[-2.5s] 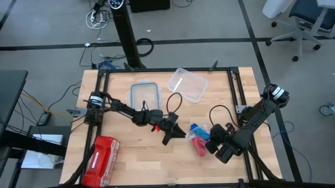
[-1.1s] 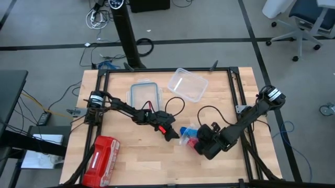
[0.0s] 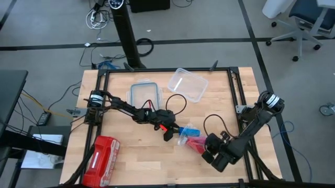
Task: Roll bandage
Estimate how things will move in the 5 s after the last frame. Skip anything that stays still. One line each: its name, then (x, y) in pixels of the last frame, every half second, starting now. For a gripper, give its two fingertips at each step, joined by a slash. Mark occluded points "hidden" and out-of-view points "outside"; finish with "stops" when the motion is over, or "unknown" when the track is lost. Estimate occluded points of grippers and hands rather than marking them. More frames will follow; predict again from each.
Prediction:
blue bandage roll: (189, 132) (185, 132) (182, 135) stops
robot's left gripper: (179, 128)/(180, 132) (179, 130)/(179, 134) (182, 135)/(180, 140) (181, 136)/(179, 141) (180, 138)/(178, 143) (178, 133)/(176, 138) (177, 130)/(174, 134) (178, 129)/(176, 132) (178, 129)/(176, 132) (177, 132)/(177, 133) (178, 133)/(178, 133)
robot's right gripper: (208, 145)/(209, 142) (202, 136)/(203, 134) (199, 135)/(201, 132) (200, 135)/(202, 133) (201, 135)/(203, 133) (202, 136)/(204, 133) (201, 135)/(202, 133) (200, 134)/(201, 132) (206, 140)/(207, 139) (204, 141)/(205, 140) (204, 141)/(205, 140)

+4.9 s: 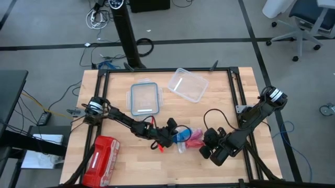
clear bag of pink bandages: (191, 140) (184, 137) (173, 133) (170, 135) (174, 137) (178, 137) (176, 136) (178, 136) (180, 137) (178, 138) (176, 138)
blue bandage roll: (182, 136) (178, 132) (169, 127) (166, 130) (170, 134) stops
robot's left gripper: (178, 132)/(178, 132) (182, 133)/(182, 133) (170, 120)/(170, 120) (170, 126)/(170, 126) (173, 127)/(173, 127) stops
robot's right gripper: (203, 141)/(205, 140) (204, 141)/(204, 140) (194, 136)/(194, 136) (178, 137)/(178, 135) (175, 133)/(176, 127) (179, 134)/(180, 129) (176, 131)/(177, 129) (178, 133)/(178, 133) (181, 132)/(181, 131) (176, 133)/(178, 126) (176, 130)/(176, 130)

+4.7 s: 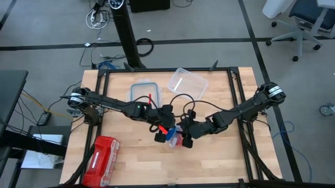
clear bag of pink bandages: (176, 138) (176, 138) (180, 135) (189, 135) (187, 134) (185, 133) (183, 132) (183, 132) (179, 131) (175, 131) (171, 130)
blue bandage roll: (171, 134) (173, 133) (178, 131) (187, 131) (186, 129) (184, 128) (182, 128) (182, 128) (181, 127) (180, 125) (178, 123)
robot's left gripper: (175, 128)/(175, 128) (176, 127)/(176, 127) (176, 124)/(174, 131) (181, 133)/(179, 140) (177, 123)/(177, 130) (178, 124)/(178, 132) (178, 126)/(178, 130) (177, 128)/(177, 128) stops
robot's right gripper: (176, 132)/(177, 125) (177, 130)/(177, 130) (183, 132)/(183, 131) (195, 131)/(195, 131) (194, 129)/(194, 129) (191, 128)/(191, 128) (187, 127)/(187, 127) (188, 128)/(189, 127) (190, 133)/(190, 131) (180, 131)/(181, 130) (179, 129)/(179, 129)

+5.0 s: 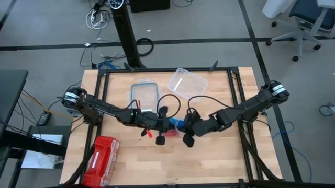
clear bag of pink bandages: (171, 130) (174, 138) (174, 137) (173, 136) (169, 139) (171, 133) (172, 133) (173, 134) (173, 134) (174, 136) (175, 138)
robot's right gripper: (179, 129)/(179, 129) (181, 126)/(181, 126) (183, 131)/(183, 131) (186, 126)/(186, 126) (180, 131)/(180, 131) (182, 133)/(182, 133) (187, 131)/(187, 131) (185, 124)/(185, 124) (181, 130)/(181, 130) (177, 130)/(177, 130) (180, 129)/(180, 129)

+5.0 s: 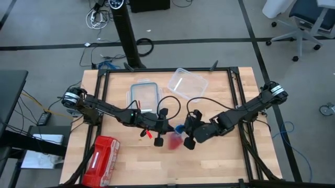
clear bag of pink bandages: (175, 138) (172, 137) (173, 138) (171, 138) (169, 136) (171, 131) (172, 127) (177, 133) (182, 142) (176, 141) (171, 140)
blue bandage roll: (180, 129) (180, 131) (180, 132) (180, 133) (179, 133) (179, 130) (178, 126) (180, 130) (182, 136) stops
robot's right gripper: (180, 129)/(180, 129) (186, 138)/(186, 137) (186, 141)/(185, 134) (185, 140)/(184, 134) (183, 141)/(181, 134) (179, 141)/(177, 134) (180, 138)/(179, 131) (184, 131)/(184, 126) (191, 133)/(192, 129) (186, 137)/(188, 133) (186, 136)/(188, 133)

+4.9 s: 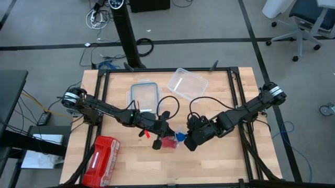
clear bag of pink bandages: (171, 140) (171, 140) (171, 139) (172, 143) (176, 143) (177, 142) (177, 142) (176, 142) (174, 139) (175, 139) (179, 140)
robot's right gripper: (185, 135)/(188, 132) (189, 136)/(191, 133) (184, 139)/(186, 136) (186, 145)/(187, 141) (190, 146)/(189, 143) (190, 148)/(188, 144) (190, 146)/(186, 139) (189, 144)/(185, 137) (185, 145)/(182, 140) (188, 148)/(185, 143) (193, 143)/(190, 138)

